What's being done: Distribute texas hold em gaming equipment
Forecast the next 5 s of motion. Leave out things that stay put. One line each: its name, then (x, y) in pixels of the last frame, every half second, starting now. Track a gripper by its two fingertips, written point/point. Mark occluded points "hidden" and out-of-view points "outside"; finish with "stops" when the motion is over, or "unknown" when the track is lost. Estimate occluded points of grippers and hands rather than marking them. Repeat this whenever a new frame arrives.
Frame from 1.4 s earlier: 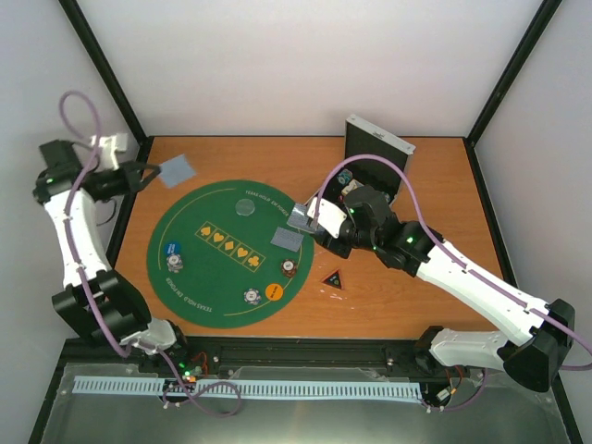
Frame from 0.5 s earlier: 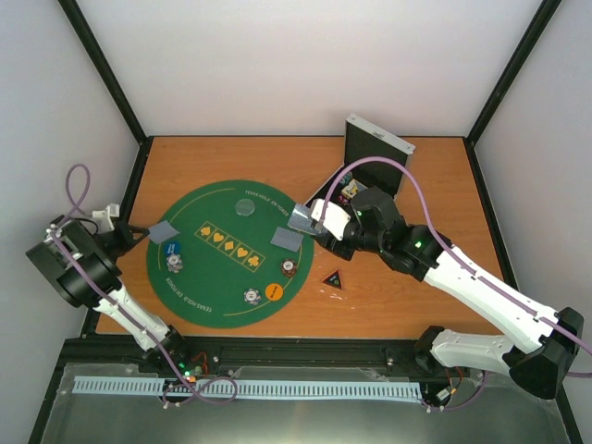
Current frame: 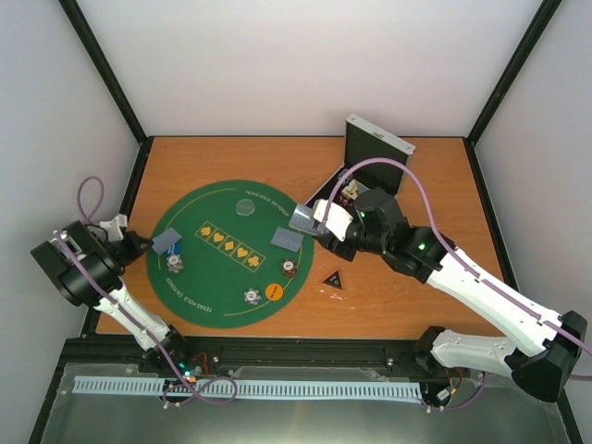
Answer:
robot's left gripper: (151, 243)/(151, 243) (128, 238)/(146, 228) (224, 157)/(246, 175) (289, 202)/(298, 220) (292, 207)/(304, 223) (287, 205)/(300, 222) (284, 196)/(297, 214) (287, 200)/(293, 209) (292, 209)/(296, 216) (291, 211)/(294, 215) (292, 214)/(292, 214)

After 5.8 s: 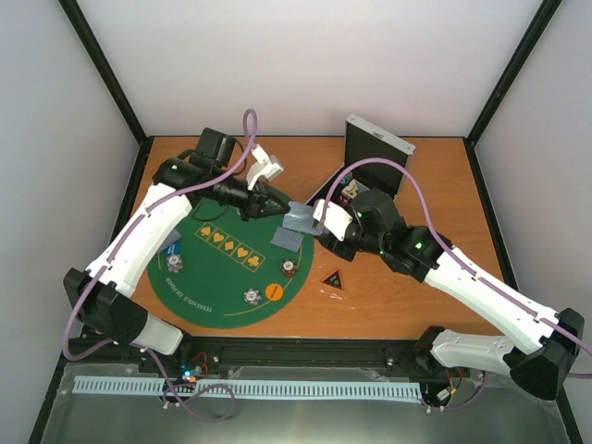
blue-backed playing card: (301, 217) (289, 198) (277, 179) (275, 191) (286, 224) (289, 234) (288, 236) stops
robot's left gripper: (288, 209)/(288, 209) (284, 199)/(284, 199) (258, 173)/(258, 173) (257, 185)/(257, 185) (277, 222)/(277, 222) (277, 224)/(277, 224) (276, 228)/(276, 228) (274, 228)/(276, 229) (270, 209)/(280, 215) (277, 176)/(283, 195) (294, 195)/(305, 212)

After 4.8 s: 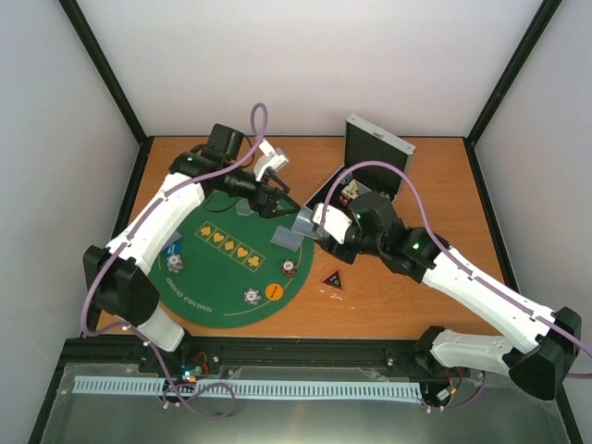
blue-backed playing card: (308, 224) (308, 224) (307, 224) (307, 223) (306, 223) (305, 222) (302, 221) (297, 220) (273, 193) (182, 198) (172, 215)
robot's left gripper: (289, 192)/(299, 210) (300, 201)/(311, 220) (293, 199)/(308, 219) (293, 196)/(306, 217) (296, 205)/(302, 217) (299, 215)/(301, 219) (298, 218)/(298, 218) (288, 212)/(288, 212) (262, 188)/(262, 188) (168, 195)/(168, 195) (149, 229)/(149, 229)

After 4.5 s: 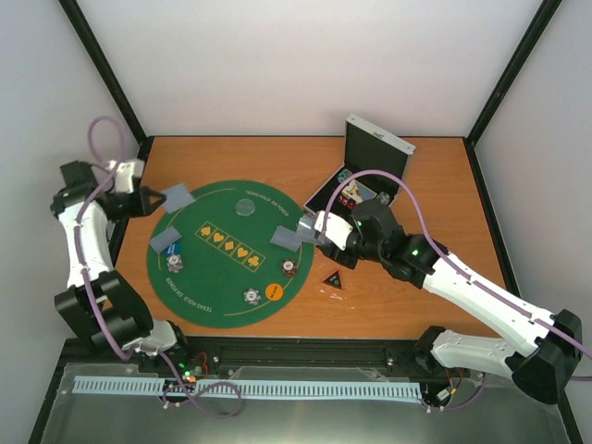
blue-backed playing card: (176, 198) (171, 217) (167, 235) (166, 238) (164, 238) (164, 238) (164, 238) hidden hidden hidden hidden
blue-backed playing card: (311, 228) (311, 228) (312, 228) (312, 228) (312, 228) (307, 226) (302, 223) (299, 222) stops
deck of blue-backed cards: (311, 229) (311, 229) (312, 229) (312, 228) (312, 229) (307, 227) (302, 224) stops
robot's left gripper: (164, 198)/(164, 198) (149, 229)/(149, 229) (154, 238)/(154, 238) (152, 241)/(156, 239) (137, 239)/(153, 233) (145, 191)/(174, 192) (245, 179)/(259, 196) (288, 217)/(291, 226) (287, 215)/(294, 222) (285, 213)/(292, 221) (282, 209)/(291, 222)
robot's right gripper: (318, 246)/(326, 226) (319, 243)/(327, 223) (319, 243)/(327, 223) (319, 244)/(327, 223) (319, 244)/(327, 224) (316, 246)/(324, 226) (311, 240)/(319, 220) (306, 238)/(313, 217) stops

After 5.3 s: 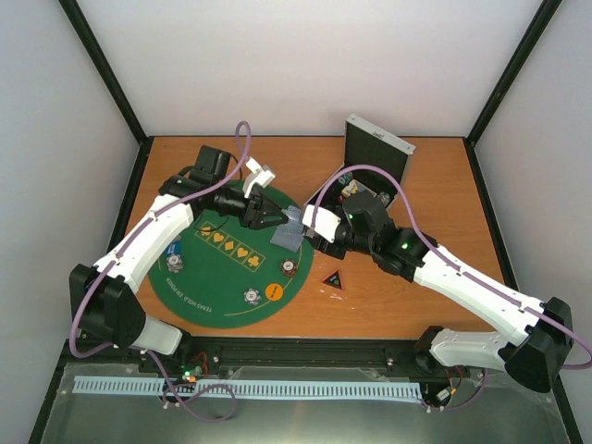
blue-backed playing card: (296, 221) (296, 221) (297, 221) (297, 221) (296, 222) (296, 222) (295, 221) (289, 206) (262, 190) (228, 183) (194, 176)
robot's left gripper: (283, 213)/(287, 220) (283, 214)/(287, 219) (284, 210)/(287, 215) (286, 214)/(286, 214) (284, 215)/(284, 215) (283, 218)/(285, 223) (284, 220)/(284, 220) (278, 205)/(278, 205) (210, 161)/(210, 161) (181, 178)/(181, 178) (188, 181)/(188, 181)

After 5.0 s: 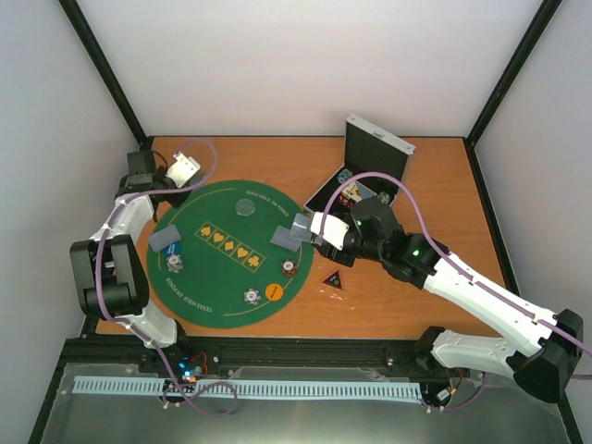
blue-backed playing card: (191, 176) (195, 192) (198, 209) (200, 223) (197, 220) stops
robot's left gripper: (189, 182)/(189, 182) (204, 227)/(204, 227) (199, 237)/(199, 237) (196, 231)/(196, 231) (191, 229)/(190, 229) (190, 222)/(186, 231) (188, 216)/(180, 237) (215, 147)/(232, 180) (279, 200)/(285, 216) (285, 212)/(296, 223) (280, 211)/(293, 224)

